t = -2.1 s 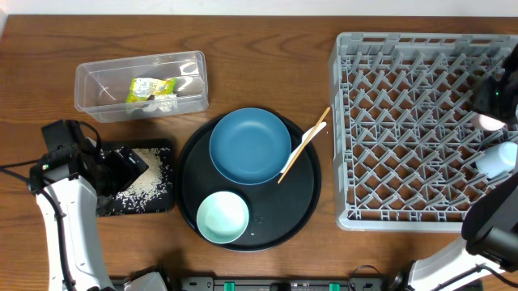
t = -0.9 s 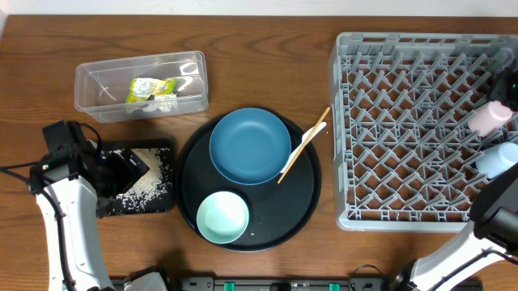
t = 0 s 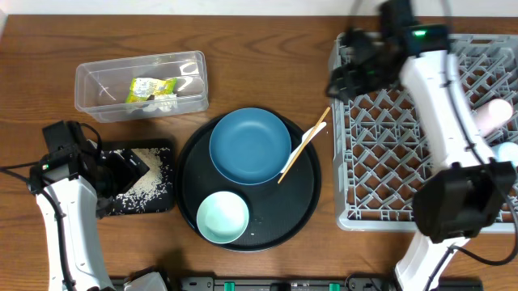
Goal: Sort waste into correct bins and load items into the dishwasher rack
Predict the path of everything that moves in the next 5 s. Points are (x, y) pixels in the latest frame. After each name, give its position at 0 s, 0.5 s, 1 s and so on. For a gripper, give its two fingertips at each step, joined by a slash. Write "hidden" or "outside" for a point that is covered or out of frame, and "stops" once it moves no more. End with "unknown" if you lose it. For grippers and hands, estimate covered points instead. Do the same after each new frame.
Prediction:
blue bowl: (250, 145) (250, 145) (249, 147) (247, 148) (307, 108) (376, 62) (446, 16) (509, 33) hidden hidden (487, 55)
robot's right gripper: (323, 94)/(348, 85) (277, 130)/(295, 118) (279, 140)/(291, 134) (281, 139)/(283, 138) (282, 138)/(282, 138) (332, 56)/(332, 56) outside outside outside outside outside

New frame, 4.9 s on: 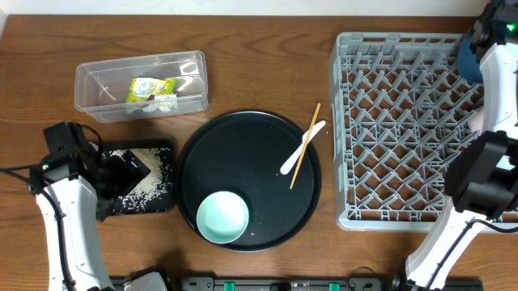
blue bowl: (490, 55) (476, 53) (480, 59) (474, 65) (452, 70) (430, 76) (421, 78) stops
mint green bowl: (223, 217) (223, 217) (223, 217) (223, 217) (223, 217) (223, 217) (223, 217) (223, 217) (223, 217) (223, 217) (270, 159)
robot's right gripper: outside outside outside outside (453, 53)/(476, 42) (409, 59)/(447, 48) (327, 80)/(361, 63) (253, 158)/(273, 139) (240, 200)/(256, 182) (240, 213)/(244, 207) (262, 178)/(262, 178)

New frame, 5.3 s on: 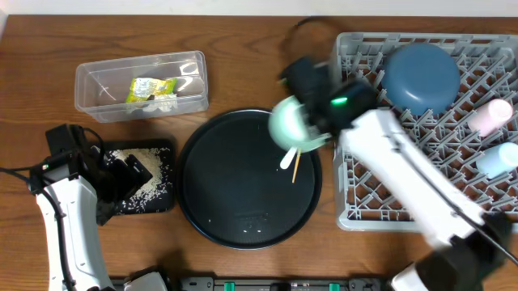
mint green bowl: (298, 124) (444, 121) hidden hidden hidden hidden hidden (427, 144) stops
robot's right gripper: (336, 115)/(336, 115) (482, 124)/(482, 124) (505, 120)/(505, 120) (493, 130)/(493, 130) (479, 129)/(479, 129) (416, 142)/(453, 142) (385, 112)/(421, 112) (294, 129)/(322, 123) (285, 148)/(308, 151) (284, 147)/(305, 150) (290, 143)/(297, 144)

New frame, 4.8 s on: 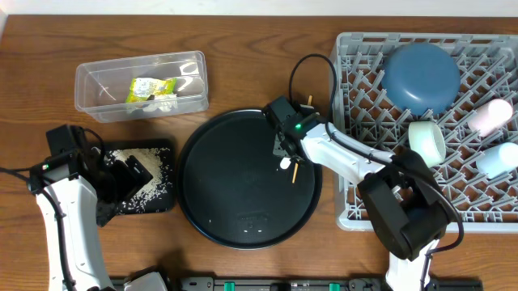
wooden chopstick: (302, 139) (297, 140) (298, 148) (301, 148) (309, 140) (349, 124) (368, 125) (358, 138) (355, 155) stops
white plastic knife: (299, 141) (298, 142) (299, 150) (301, 149) (306, 148) (321, 153) stops
robot's right gripper: (286, 145)/(302, 148) (293, 142)/(294, 143) (298, 157)/(299, 157) (303, 155)/(304, 154) (307, 146)/(307, 146) (359, 133)/(359, 133) (368, 137)/(368, 137) (357, 144)/(358, 144) (343, 128)/(352, 128) (317, 133)/(319, 133) (322, 148)/(322, 148)

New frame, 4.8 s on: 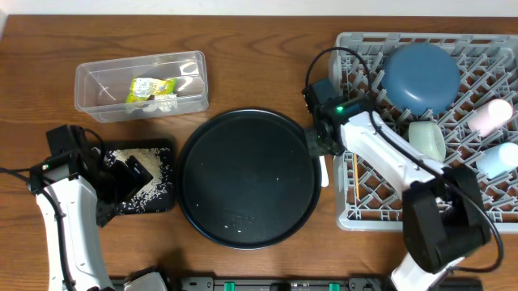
mint green bowl: (427, 144) (427, 144) (427, 144) (433, 144) (436, 144) stops
wooden chopstick: (355, 155) (355, 155) (355, 155) (361, 155) (364, 155) stops
white plastic knife: (321, 154) (321, 154) (321, 154) (321, 154) (321, 154) (321, 154) (321, 154) (320, 155) (321, 151) (335, 142) (354, 134)
round black tray: (248, 178) (246, 179) (234, 182) stops
black rectangular tray with rice: (113, 177) (111, 178) (102, 180) stops
robot's right gripper: (322, 146)/(322, 146) (319, 156)/(319, 156) (305, 156)/(312, 155) (326, 153)/(334, 153) (323, 152)/(335, 151) (315, 154)/(328, 153) (315, 155)/(327, 155) (318, 155)/(321, 154) (320, 155)/(323, 155) (327, 142)/(330, 142) (372, 130)/(376, 130)

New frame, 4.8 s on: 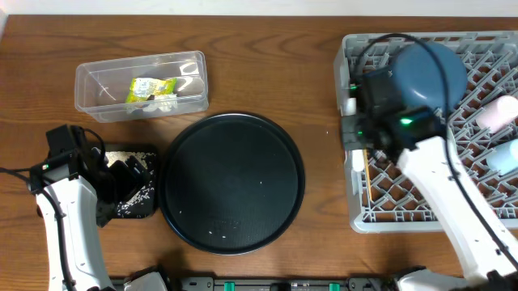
robot's left gripper: (119, 207)/(150, 178) (119, 207)/(150, 178) (119, 208)/(150, 178) (144, 170)/(183, 154) (149, 190)/(192, 184) (120, 192)/(170, 187) (117, 204)/(168, 199) stops
robot's right gripper: (356, 131)/(360, 131) (370, 136)/(373, 136) (368, 131)/(373, 131) (369, 99)/(405, 102) (381, 134)/(422, 143) (403, 147)/(453, 153) (402, 189)/(453, 197) (402, 194)/(452, 202) (401, 170)/(451, 173) (384, 165)/(430, 165) (382, 165)/(429, 165)

